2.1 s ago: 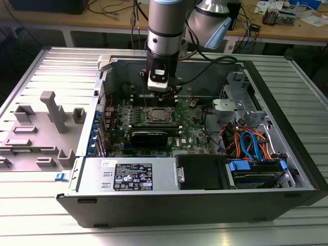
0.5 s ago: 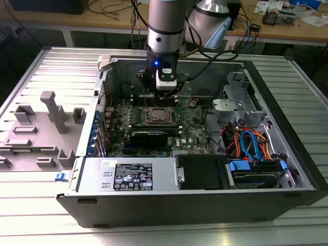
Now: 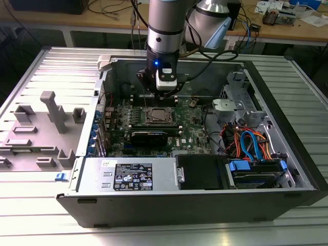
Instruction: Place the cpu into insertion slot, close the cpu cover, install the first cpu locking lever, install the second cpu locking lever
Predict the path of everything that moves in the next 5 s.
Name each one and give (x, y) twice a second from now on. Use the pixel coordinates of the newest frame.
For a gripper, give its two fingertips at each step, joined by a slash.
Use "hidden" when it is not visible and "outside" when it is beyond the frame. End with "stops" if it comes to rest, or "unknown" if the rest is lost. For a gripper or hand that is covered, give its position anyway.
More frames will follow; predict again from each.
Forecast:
gripper: (158, 104)/(157, 104) (158, 104)/(157, 104) (158, 102)/(157, 102) (157, 102)/(157, 102) (157, 103)/(157, 103) (157, 103)/(156, 103) (156, 104)/(156, 104) (157, 104)/(157, 104) (154, 103)/(154, 103) (150, 103)/(150, 103) (146, 103)/(146, 103)

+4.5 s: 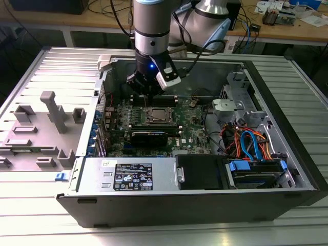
gripper: (150, 103)/(150, 103) (146, 103)/(146, 103) (146, 103)/(145, 103) (145, 103)/(145, 103) (145, 103)/(145, 103) (144, 103)/(143, 103) (142, 103)/(142, 103) stops

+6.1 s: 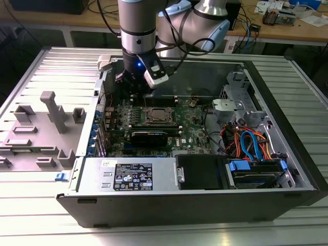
gripper: (140, 102)/(140, 102) (140, 100)/(140, 100) (140, 100)/(140, 100) (140, 100)/(140, 100) (140, 100)/(140, 100) (140, 100)/(139, 100) (140, 98)/(139, 98) (140, 98)/(140, 98) (142, 98)/(142, 98) (144, 98)/(144, 98) (145, 98)/(145, 98)

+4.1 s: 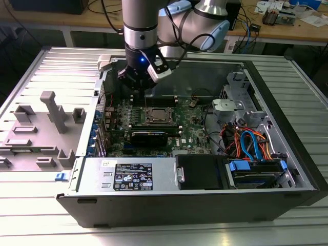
metal CPU locking lever: (146, 100) (147, 100) (150, 101) (156, 102) stops
gripper: (142, 98)/(142, 98) (144, 98)/(144, 98) (146, 98)/(146, 98) (146, 98)/(146, 98) (147, 98)/(146, 98) (149, 99)/(149, 99) (152, 99)/(152, 99) (153, 100)/(153, 100) (154, 101)/(154, 101) (155, 101)/(155, 101) (159, 102)/(158, 102)

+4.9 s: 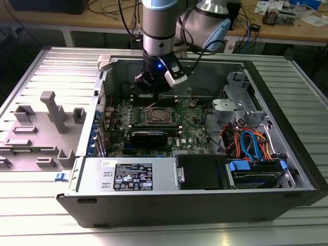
gripper: (156, 101)/(156, 101) (163, 103)/(163, 103) (164, 104)/(164, 104) stops

